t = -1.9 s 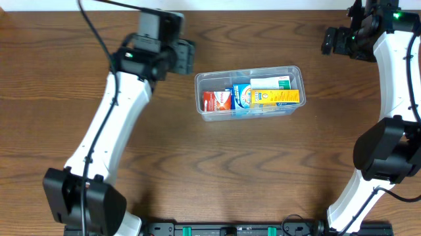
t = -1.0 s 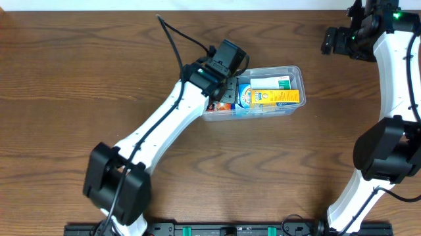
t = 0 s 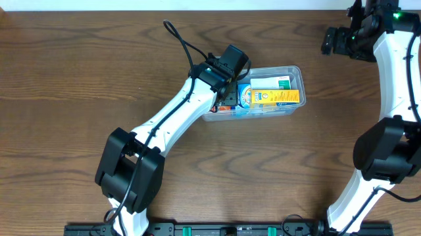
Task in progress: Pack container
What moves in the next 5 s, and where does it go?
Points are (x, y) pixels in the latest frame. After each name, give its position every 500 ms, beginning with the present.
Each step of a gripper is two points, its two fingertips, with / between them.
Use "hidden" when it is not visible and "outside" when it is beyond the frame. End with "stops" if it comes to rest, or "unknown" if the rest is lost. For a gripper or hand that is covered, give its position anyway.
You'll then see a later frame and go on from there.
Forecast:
robot's left gripper: (207, 95)/(228, 96) (207, 95)/(228, 96) (206, 95)/(229, 96) (199, 97)/(230, 98) (202, 101)/(234, 102) (206, 105)/(233, 106) (210, 102)/(234, 103) (215, 104)/(239, 106) (215, 107)/(238, 110) (218, 101)/(241, 105) (217, 101)/(241, 106)

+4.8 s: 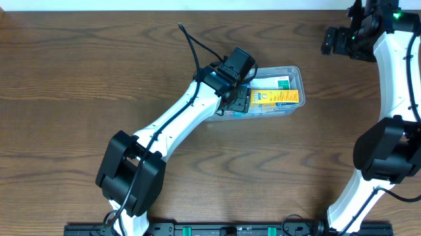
clear plastic container: (250, 93) (250, 93) (250, 93) (250, 87) (250, 76) (249, 66) (247, 61) (247, 63) (246, 70) (245, 73) (244, 75)
small dark green box: (218, 111) hidden hidden hidden hidden hidden hidden hidden (220, 100) stops
robot's left gripper: (220, 98)/(243, 103) (214, 104)/(237, 110) (215, 106)/(236, 111) (219, 99)/(240, 104) (215, 89)/(236, 94) (216, 77)/(235, 83) (215, 64)/(234, 70) (210, 67)/(230, 73) (208, 73)/(227, 80) (203, 78)/(221, 87) (204, 74)/(222, 84)

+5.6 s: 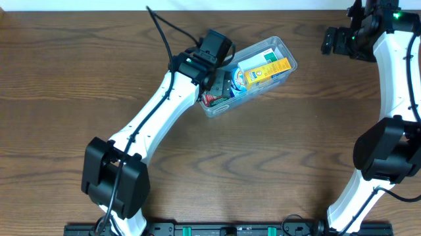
clear plastic container: (243, 76) (243, 76) (243, 76) (243, 76) (243, 76) (242, 75) (239, 69) stops
small dark green box: (220, 105) (220, 105) (220, 105) hidden hidden hidden hidden (208, 89) stops
robot's left gripper: (189, 81)/(220, 85) (166, 87)/(198, 81) (169, 100)/(201, 96) (206, 104)/(216, 105) (224, 118)/(225, 118) (218, 112)/(219, 112) (199, 97)/(199, 97) (186, 93)/(187, 93) (155, 89)/(187, 87) (149, 101)/(183, 100) (149, 111)/(182, 107)

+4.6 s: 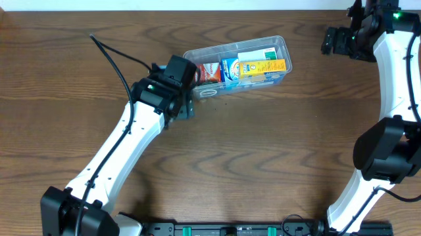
robot's left gripper: (146, 110)/(180, 108) (149, 108)/(181, 104) (122, 116)/(154, 110) (115, 127)/(148, 125) (117, 134)/(150, 133) stops
robot's right gripper: (323, 48)/(355, 53) (323, 48)/(355, 53) (323, 48)/(355, 53) (323, 48)/(355, 53) (323, 48)/(355, 53) (323, 48)/(355, 53) (323, 48)/(355, 53) (322, 41)/(358, 45) (329, 63)/(369, 63) (313, 118)/(349, 118) (309, 127)/(344, 126)

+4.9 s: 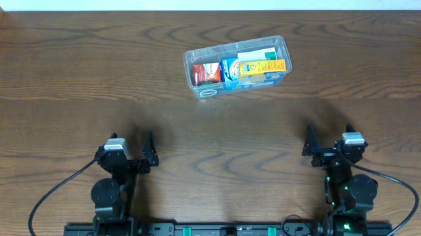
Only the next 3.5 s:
robot's right gripper: (310, 125)/(345, 124) (302, 135)/(338, 129) (304, 134)/(341, 127) stops

